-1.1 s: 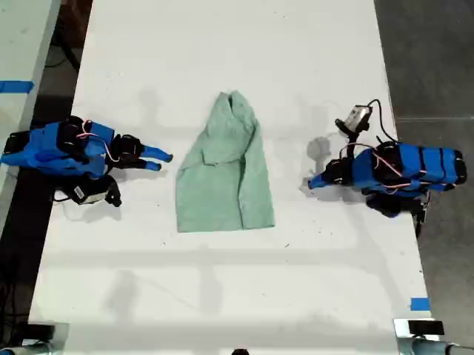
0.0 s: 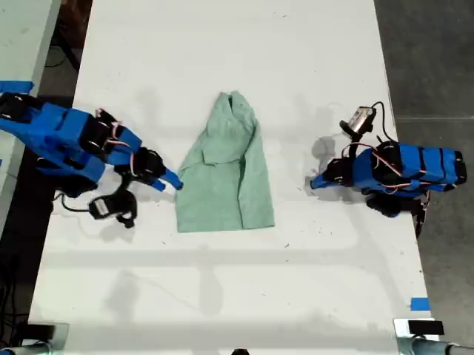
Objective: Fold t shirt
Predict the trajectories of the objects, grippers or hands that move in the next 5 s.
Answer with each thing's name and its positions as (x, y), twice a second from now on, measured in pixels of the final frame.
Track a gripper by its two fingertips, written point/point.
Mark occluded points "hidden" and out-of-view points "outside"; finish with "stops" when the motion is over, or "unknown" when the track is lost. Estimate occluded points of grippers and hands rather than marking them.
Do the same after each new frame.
robot's left gripper: (170, 190)/(179, 190) (175, 198)/(183, 197) (179, 194)/(183, 193) (183, 195)/(187, 194) (191, 176)/(192, 176) (236, 199)/(250, 202) (196, 171)/(196, 171) (164, 170)/(164, 170) stops

